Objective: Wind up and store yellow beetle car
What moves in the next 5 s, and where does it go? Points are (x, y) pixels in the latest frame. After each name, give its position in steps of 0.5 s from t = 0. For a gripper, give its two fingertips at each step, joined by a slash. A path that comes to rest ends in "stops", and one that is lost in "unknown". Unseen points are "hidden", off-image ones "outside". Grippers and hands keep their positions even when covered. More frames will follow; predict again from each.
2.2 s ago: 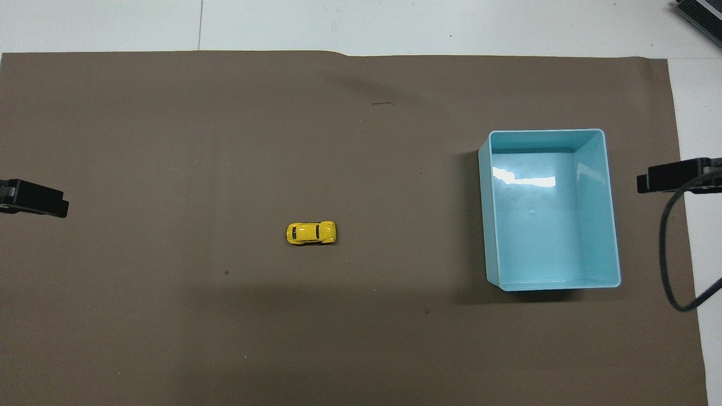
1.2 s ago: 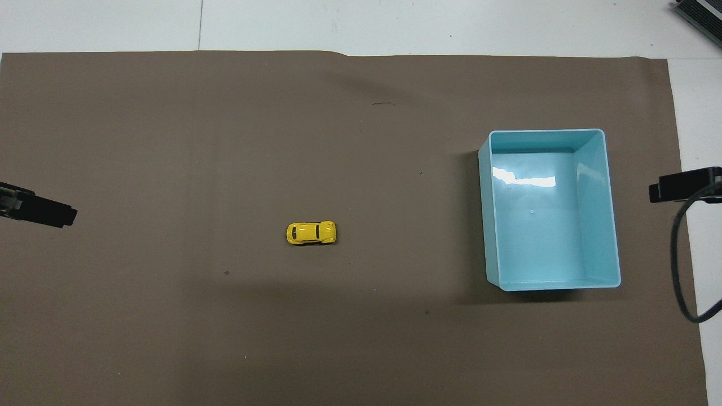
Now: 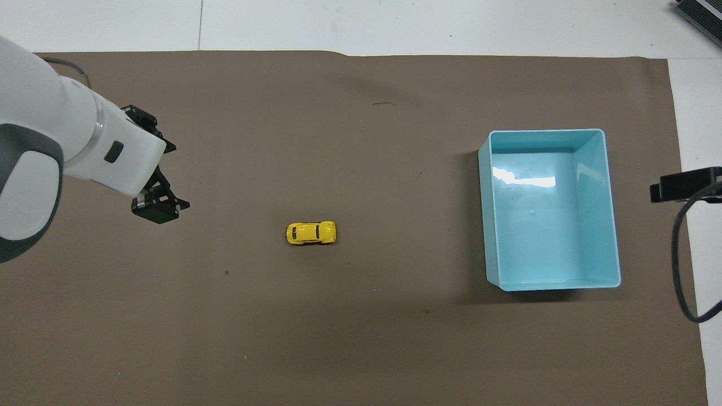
yellow beetle toy car: (311, 232) (311, 232) (311, 232) (311, 232) (311, 232) (310, 234) (305, 236) (293, 235) (268, 232) (245, 229) (235, 227)
robot's left gripper: (180, 205)/(168, 152) (231, 205)/(225, 158) (289, 230)/(286, 187) (306, 248)/(302, 208) (308, 255)/(304, 215) (312, 258)/(308, 224) (305, 247)/(304, 230) (289, 245)/(288, 228) (264, 241)/(263, 224) (239, 236)/(240, 219) (220, 232)/(222, 215)

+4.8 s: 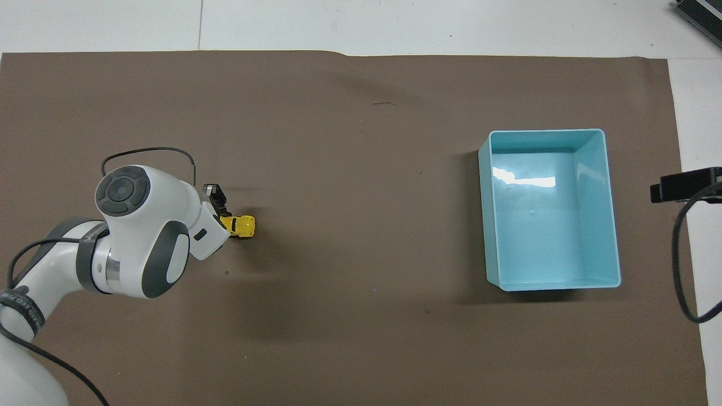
yellow beetle toy car: (231, 227) (242, 227) (343, 231) (429, 235) (459, 236) stops
robot's left gripper: (225, 233)/(226, 216) (213, 238)/(216, 205) (164, 209)/(153, 164) (125, 181)/(83, 150) (108, 165)/(51, 158) (66, 195)/outside (55, 197)/outside stops
robot's right gripper: outside/(657, 194) outside/(657, 194) outside/(659, 194) (712, 196)/(644, 204) (671, 211)/(624, 257) (622, 214)/(606, 277) (555, 211)/(552, 272) (503, 211)/(505, 262) (479, 213)/(481, 259) (470, 218)/(472, 259) (454, 223)/(457, 254)

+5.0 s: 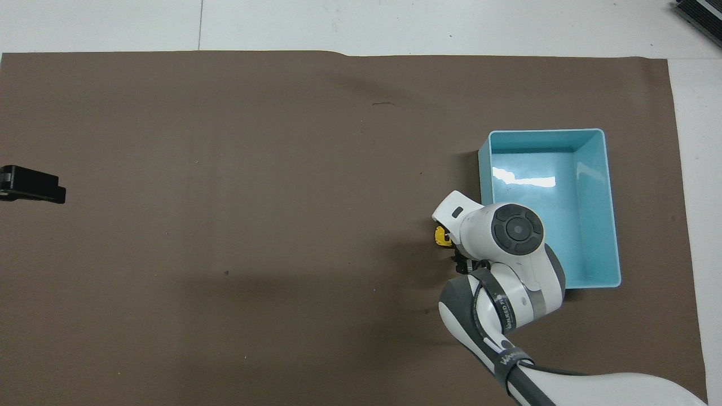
yellow beetle toy car: (459, 236) (457, 234) (450, 221) (480, 205) (546, 199) (556, 210) (546, 219) (537, 223) stops
robot's right gripper: (454, 222)/(457, 255) (449, 223)/(452, 244) (441, 208)/(443, 230) (478, 192)/(478, 216) (542, 184)/(546, 207) (548, 200)/(551, 222) (537, 208)/(540, 230) (529, 213)/(532, 233) (529, 213)/(531, 234) (535, 192)/(540, 231) (563, 156)/(561, 202)

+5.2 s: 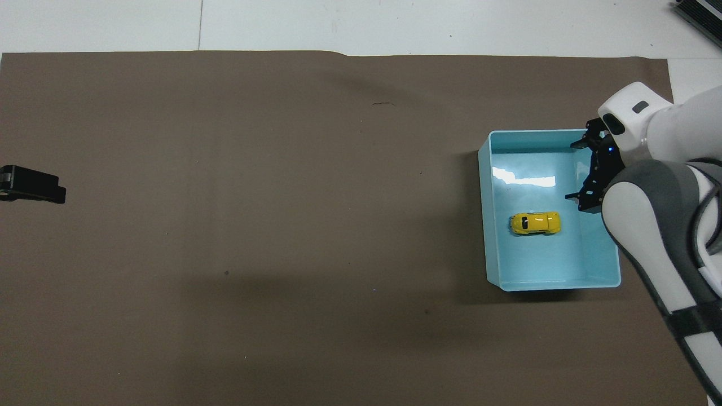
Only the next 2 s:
robot's right gripper: (575, 148)/(570, 195) (596, 144)/(581, 195) (639, 144)/(608, 192) (695, 154)/(638, 181) (708, 176)/(641, 177)

